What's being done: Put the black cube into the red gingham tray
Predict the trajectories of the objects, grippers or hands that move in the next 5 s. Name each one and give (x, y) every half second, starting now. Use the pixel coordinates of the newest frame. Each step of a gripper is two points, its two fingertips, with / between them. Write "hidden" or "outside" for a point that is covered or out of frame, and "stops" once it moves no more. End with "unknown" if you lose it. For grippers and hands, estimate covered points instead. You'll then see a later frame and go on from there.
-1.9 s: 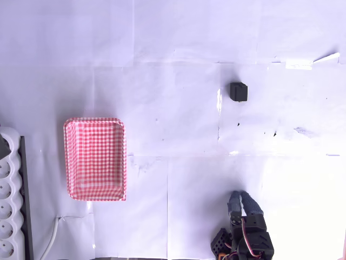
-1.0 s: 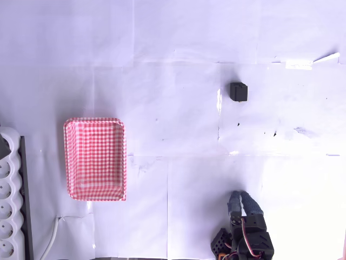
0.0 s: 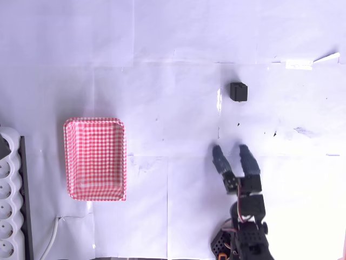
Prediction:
black cube: (239, 92) (239, 92) (239, 92) (239, 92) (239, 92) (239, 92) (241, 92) (220, 111) (172, 144) (138, 156) (104, 168)
robot gripper: (216, 146)/(243, 145) (220, 114)/(248, 114) (221, 96)/(250, 96) (215, 89)/(250, 86) (213, 87)/(250, 83) (218, 83)/(249, 80) (224, 82)/(249, 82) (207, 103)/(225, 102) (161, 140)/(177, 134) (127, 154)/(143, 146) (93, 168)/(110, 158)

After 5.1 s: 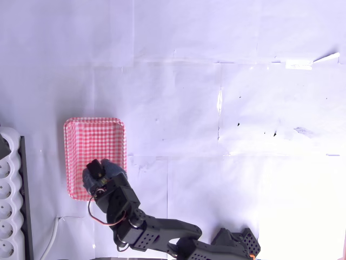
black cube: (97, 171) (90, 164) (94, 160) (94, 149) stops
robot gripper: (86, 171)/(104, 160) (79, 164)/(96, 152) (79, 165)/(101, 149) (77, 164)/(105, 147) (121, 164)/(140, 155) (239, 172)/(247, 172) (237, 187)/(243, 187) (238, 192)/(243, 192) stops

